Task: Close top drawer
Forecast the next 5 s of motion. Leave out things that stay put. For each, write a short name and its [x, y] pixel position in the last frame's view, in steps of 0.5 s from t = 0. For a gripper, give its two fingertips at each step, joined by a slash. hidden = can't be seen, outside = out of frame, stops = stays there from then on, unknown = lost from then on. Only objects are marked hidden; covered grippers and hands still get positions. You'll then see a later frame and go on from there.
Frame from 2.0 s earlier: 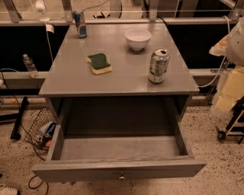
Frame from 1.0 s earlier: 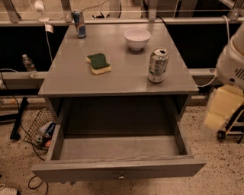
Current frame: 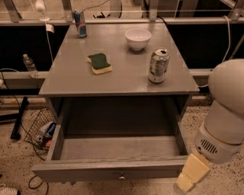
grey wooden top drawer: [119, 140] [119, 140] [119, 140] [119, 140] [119, 140] [119, 140] [119, 140] [119, 136] [119, 134] [119, 132] [119, 131]
robot gripper with yellow fingers: [179, 192]/[182, 185] [173, 193]/[176, 193] [172, 193]/[175, 193] [171, 193]/[174, 193] [167, 193]/[170, 193] [164, 193]/[166, 191] [160, 191]/[162, 187] [159, 184]/[162, 181] [159, 176]/[162, 173] [159, 169]/[162, 166] [159, 166]/[162, 162]

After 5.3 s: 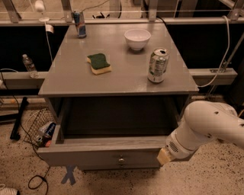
grey wooden top drawer: [119, 130] [119, 125] [119, 122] [119, 121] [119, 121] [119, 120] [119, 117] [119, 114] stops
robot gripper with yellow fingers: [159, 163]/[162, 160] [157, 149]/[159, 146] [156, 144]/[158, 141] [158, 144]/[159, 141] [159, 144]/[161, 141] [157, 140]/[159, 137] [155, 135]/[156, 132] [152, 129]/[154, 126] [153, 130]/[154, 127] [154, 133]/[156, 130] [154, 133]/[156, 130]

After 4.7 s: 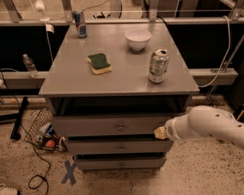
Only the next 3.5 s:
robot gripper with yellow fingers: [154, 134]/[156, 131] [154, 132]/[156, 129] [154, 129]/[155, 126] [152, 126]/[153, 123] stops

